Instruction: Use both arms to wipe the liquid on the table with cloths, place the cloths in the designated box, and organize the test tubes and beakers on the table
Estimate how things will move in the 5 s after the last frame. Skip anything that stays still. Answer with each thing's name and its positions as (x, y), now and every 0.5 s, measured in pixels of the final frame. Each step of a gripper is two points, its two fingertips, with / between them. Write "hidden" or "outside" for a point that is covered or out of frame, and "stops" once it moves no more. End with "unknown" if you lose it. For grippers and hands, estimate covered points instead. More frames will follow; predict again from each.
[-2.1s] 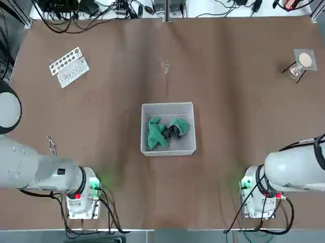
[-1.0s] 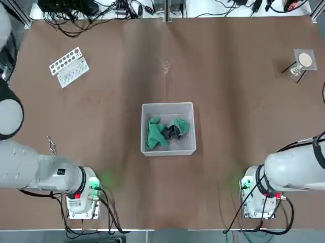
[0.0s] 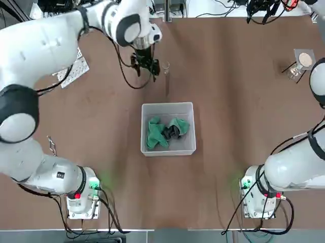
green cloth: (156, 134) (156, 134) (156, 134) (156, 134) (156, 134) (155, 133) (153, 106) (137, 85) (116, 86) (109, 97) (94, 98)
left gripper: (139, 76)/(154, 81) (153, 89)/(168, 95) (154, 110)/(167, 119) (154, 120)/(166, 128) (153, 124)/(163, 129) (155, 122)/(161, 125) (153, 96)/(157, 97) (134, 71)/(138, 72) (112, 72)/(116, 73) (102, 86)/(106, 87) (85, 92)/(89, 92)
right gripper: (248, 22)/(264, 23) (243, 25)/(258, 25) (237, 22)/(253, 20) (240, 22)/(256, 19) (242, 22)/(258, 19) (242, 22)/(258, 19) (241, 23)/(256, 20) (221, 39)/(237, 37) (188, 63)/(206, 63) (170, 107)/(182, 108) (169, 123)/(180, 126)

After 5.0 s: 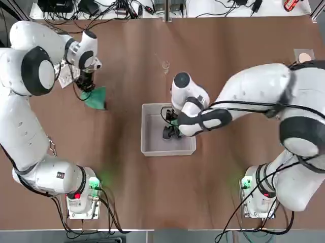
green cloth: (94, 98) (82, 106) (85, 105) (102, 95) (122, 82) (104, 95) (86, 108) (85, 114) (108, 108) (131, 102) (140, 113)
green and dark grey cloth: (176, 129) (175, 129) (175, 128) (183, 112) (202, 75) (220, 84) (238, 92) (252, 98) (260, 101) (269, 105) (272, 106)
left gripper: (85, 92)/(89, 92) (73, 103)/(77, 103) (82, 99)/(86, 99) (106, 82)/(110, 82) (123, 67)/(127, 68) (105, 85)/(109, 85) (87, 102)/(91, 103) (84, 109)/(88, 109) (105, 98)/(109, 98) (125, 87)/(129, 87) (132, 91)/(139, 92)
right gripper: (169, 123)/(180, 126) (169, 126)/(177, 129) (170, 123)/(175, 125) (179, 103)/(183, 104) (200, 65)/(204, 65) (219, 74)/(223, 75) (239, 84)/(243, 84) (253, 91)/(257, 91) (260, 94)/(264, 95) (268, 97)/(272, 98) (271, 98)/(275, 99)

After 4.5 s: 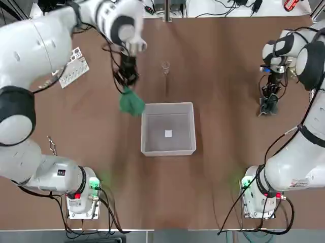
green cloth: (131, 102) (140, 113) (148, 124) (155, 133) stops
green and dark grey cloth: (269, 105) (272, 106) (276, 107) (275, 108) (259, 105) (260, 96) (271, 98) (263, 95) (249, 88) (272, 67) (271, 47)
left gripper: (125, 87)/(129, 87) (132, 91)/(139, 92) (138, 95)/(149, 96) (143, 91)/(156, 92) (142, 62)/(154, 60) (148, 58)/(158, 52) (150, 57)/(159, 51) (152, 58)/(160, 53) (153, 59)/(160, 55) stops
right gripper: (268, 97)/(272, 98) (271, 98)/(275, 99) (275, 99)/(279, 100) (274, 100)/(278, 101) (257, 97)/(261, 98) (258, 87)/(262, 88) (269, 90)/(273, 91) (261, 87)/(265, 88) (247, 79)/(251, 80) (269, 58)/(273, 59) (269, 37)/(273, 38)

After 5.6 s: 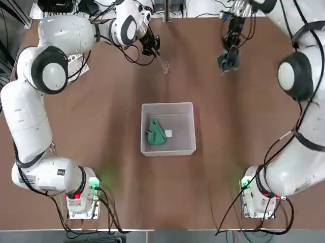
green and dark grey cloth: (229, 60) (203, 93) (182, 126) (175, 139) stops
clear glass test tube: (161, 62) (161, 53) (151, 49) (125, 48) (87, 47) (62, 54) (55, 57) (55, 58) (55, 60) (58, 65) (58, 66)
left gripper: (155, 57)/(159, 55) (155, 48)/(159, 45) (145, 43)/(149, 41) (118, 40)/(122, 39) (81, 39)/(85, 38) (56, 46)/(59, 44) (49, 49)/(52, 47) (48, 50)/(52, 48) (48, 52)/(53, 50) (42, 50)/(55, 43) (35, 26)/(49, 26)
right gripper: (227, 49)/(231, 50) (202, 84)/(206, 85) (180, 114)/(187, 116) (173, 100)/(179, 103) (183, 65)/(185, 68) (183, 56)/(185, 60) (186, 51)/(188, 54) (189, 47)/(187, 55) (182, 57)/(181, 69) (179, 57)/(179, 71) (175, 60)/(175, 75)

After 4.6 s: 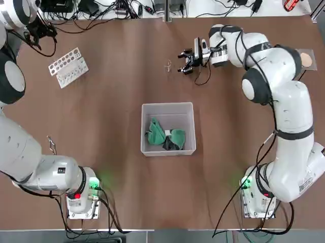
small glass beaker: (168, 65) (168, 65) (167, 66) (166, 67) (165, 69) (170, 62) (191, 52) (218, 45) (246, 41) (278, 40) (302, 45)
left gripper: (41, 49)/(56, 42) (34, 20)/(47, 22) (44, 19)/(56, 20) (54, 18)/(66, 17) stops
right gripper: (178, 56)/(178, 70) (174, 61)/(174, 76) (169, 62)/(168, 77) (164, 63)/(162, 78) (161, 65)/(160, 75) (167, 59)/(166, 66) (187, 50)/(187, 57) (213, 44)/(215, 50) (241, 39)/(243, 46) (272, 38)/(274, 44) (297, 44)/(298, 50)

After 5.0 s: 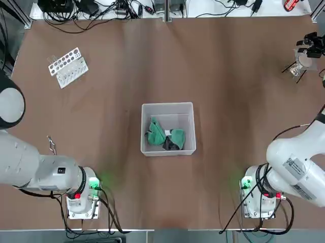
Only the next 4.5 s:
small glass beaker: (302, 45) (307, 50) (311, 54) (310, 54) (310, 54) (310, 54) (310, 55) (310, 55) hidden hidden
right gripper: (297, 44)/(298, 50) (299, 48)/(300, 55) (304, 51)/(304, 58) (302, 50)/(302, 57) (303, 49)/(302, 58) (308, 49)/(306, 61) (319, 51)/(316, 65) (309, 38)/(311, 50) (281, 23)/(284, 32) (253, 16)/(255, 22)

